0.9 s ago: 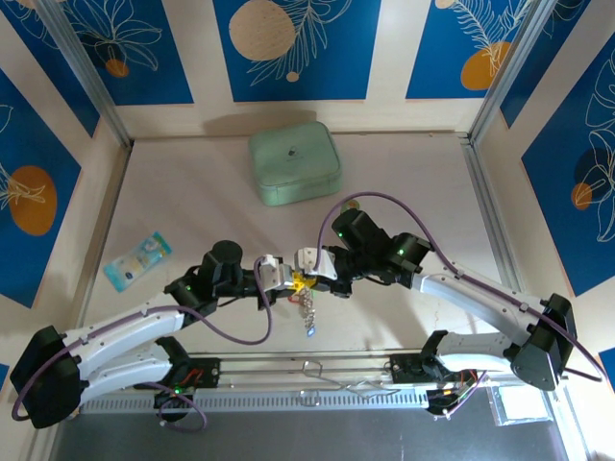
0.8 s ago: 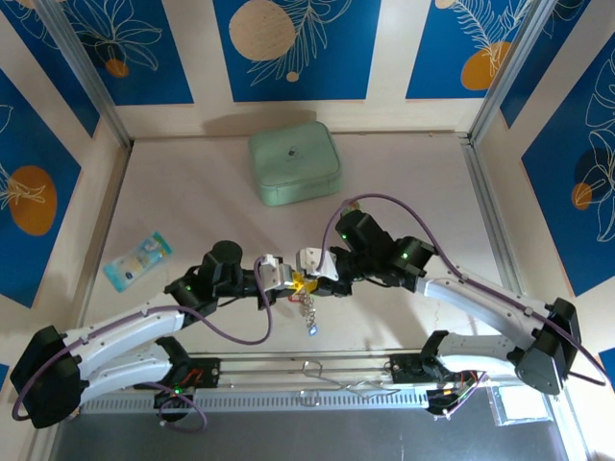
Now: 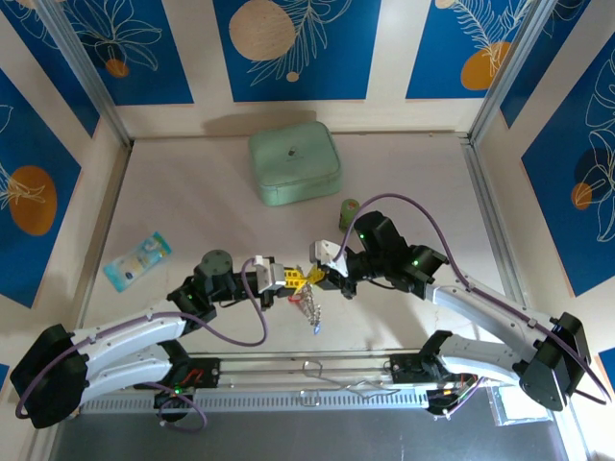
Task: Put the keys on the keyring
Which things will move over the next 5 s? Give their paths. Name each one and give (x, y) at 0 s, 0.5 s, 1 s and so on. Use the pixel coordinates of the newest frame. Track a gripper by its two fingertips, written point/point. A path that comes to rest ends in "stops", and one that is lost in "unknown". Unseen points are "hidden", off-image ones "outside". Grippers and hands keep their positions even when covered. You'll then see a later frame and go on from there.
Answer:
large metal keyring with tagged keys: (307, 298) (310, 298) (308, 302) (306, 302) (306, 300) (306, 298) (306, 295) (307, 292) (308, 289) (293, 286) (260, 283)
robot's left gripper: (305, 280)/(305, 280) (305, 276)/(306, 284) (305, 283)/(305, 284) (303, 284)/(303, 285) (304, 281)/(305, 281) (305, 279)/(305, 280) (305, 278)/(305, 278) (307, 275)/(307, 276) (305, 271)/(307, 278) (262, 243)/(276, 261) (165, 230)/(193, 230)
robot's right gripper: (310, 278)/(310, 278) (312, 281)/(312, 280) (310, 283)/(310, 282) (315, 286)/(316, 276) (312, 289)/(312, 281) (308, 288)/(308, 280) (308, 284)/(308, 283) (318, 273)/(318, 272) (322, 272)/(322, 271) (315, 261)/(315, 260) (252, 260)/(252, 259)

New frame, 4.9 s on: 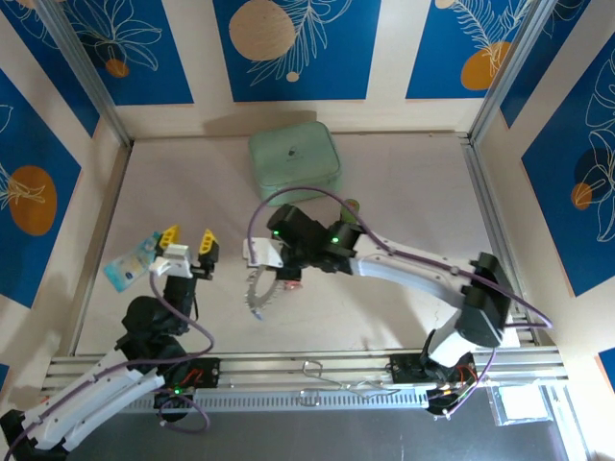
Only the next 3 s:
large metal keyring with tagged keys: (263, 285) (250, 278) (278, 285) (310, 294) stops
robot's left gripper: (181, 226)/(209, 229) (155, 236)/(184, 234) (175, 233)/(202, 234) (185, 229)/(215, 231) (175, 230)/(216, 232) (160, 234)/(199, 231) (169, 234)/(203, 232)
robot's right gripper: (270, 261)/(270, 260) (251, 259)/(251, 258) (338, 288)/(338, 287) (371, 292)/(372, 281) (377, 231)/(393, 222) (397, 231)/(413, 230) (396, 211)/(411, 210)

